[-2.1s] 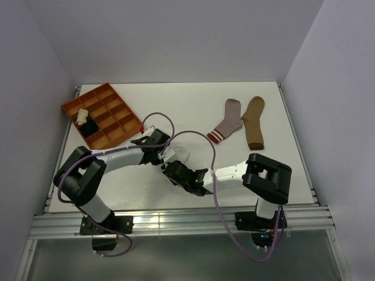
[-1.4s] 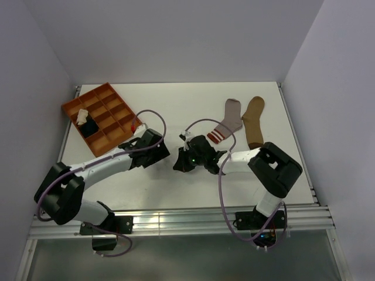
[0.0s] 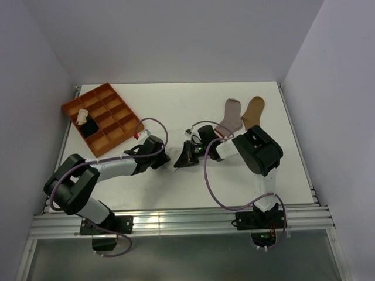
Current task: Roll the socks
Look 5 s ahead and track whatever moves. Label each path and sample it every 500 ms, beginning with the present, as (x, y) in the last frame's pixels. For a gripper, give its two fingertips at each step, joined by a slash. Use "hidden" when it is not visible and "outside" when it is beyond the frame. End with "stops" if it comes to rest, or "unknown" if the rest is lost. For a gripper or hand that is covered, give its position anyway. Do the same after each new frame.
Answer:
robot's left gripper: (164, 162)/(169, 158) (167, 159)/(170, 157) (167, 159)/(170, 157) (167, 159)/(170, 157) (168, 159)/(171, 157) (168, 159)/(171, 158) (166, 159)/(171, 156) (154, 163)/(167, 156) (149, 167)/(162, 159) (156, 169)/(165, 162) (164, 163)/(165, 163)
robot's right gripper: (175, 166)/(175, 166) (177, 157)/(182, 156) (171, 167)/(178, 161) (172, 171)/(178, 166) (170, 167)/(177, 161) (170, 168)/(176, 163) (172, 165)/(172, 165) (169, 170)/(169, 169) stops

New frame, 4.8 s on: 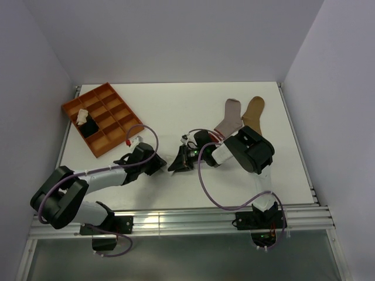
robot's right gripper: (169, 170)/(169, 171) (171, 163)/(176, 163) (166, 168)/(174, 162) (167, 173)/(174, 166) (168, 173)/(173, 168) (166, 174)/(173, 168) (166, 174)/(172, 168) (170, 170)/(170, 170) stops

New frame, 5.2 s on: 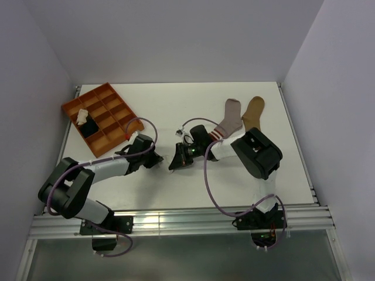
white sock: (167, 164) (166, 164) (162, 164) (160, 164) (160, 164) (159, 163) (159, 162) (160, 162) (160, 167) (161, 171) (163, 171)
robot's left gripper: (160, 159)/(161, 159) (159, 160)/(160, 160) (158, 161)/(159, 161) (158, 161)/(159, 161) (159, 161)/(159, 161) (159, 160)/(159, 160) (153, 160)/(162, 157) (142, 156)/(156, 148) (145, 168)/(157, 160) (153, 172)/(161, 165) (157, 171)/(164, 165)
robot's right gripper: (170, 168)/(170, 168) (165, 163)/(172, 158) (160, 173)/(167, 166) (158, 175)/(164, 168) (159, 173)/(166, 166) (162, 169)/(166, 165) (164, 166)/(164, 166) (166, 166)/(166, 166) (164, 171)/(164, 171) stops

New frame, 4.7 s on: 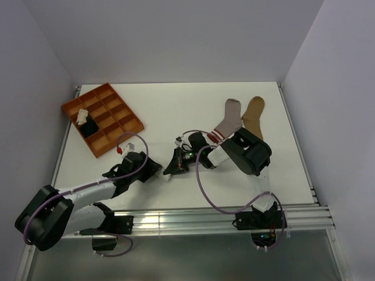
white sock: (162, 172) (163, 171) (165, 169) (159, 160) (139, 147) (107, 139) (97, 139) (98, 142) stops
robot's left gripper: (154, 172)/(161, 166) (158, 171)/(166, 163) (163, 165)/(164, 165) (162, 161)/(163, 161) (136, 136)/(137, 136) (98, 121)/(99, 121) (94, 127)/(95, 127) (97, 134)/(98, 134) (97, 137)/(98, 137) (99, 142)/(100, 142) (93, 142)/(104, 142)
robot's right gripper: (164, 174)/(164, 174) (164, 172)/(164, 172) (165, 170)/(166, 171) (182, 159)/(191, 160) (207, 142)/(223, 142) (217, 142)/(235, 140) (216, 145)/(233, 141) (214, 146)/(231, 141) (216, 146)/(233, 141) stops

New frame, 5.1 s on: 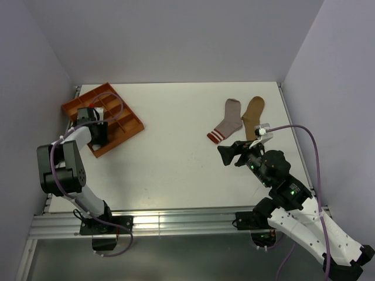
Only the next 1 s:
robot's left gripper: (92, 142)/(104, 142) (76, 129)/(95, 125) (38, 122)/(64, 107)
robot's right gripper: (219, 145)/(235, 142) (225, 139)/(243, 136) (256, 134)/(276, 136)

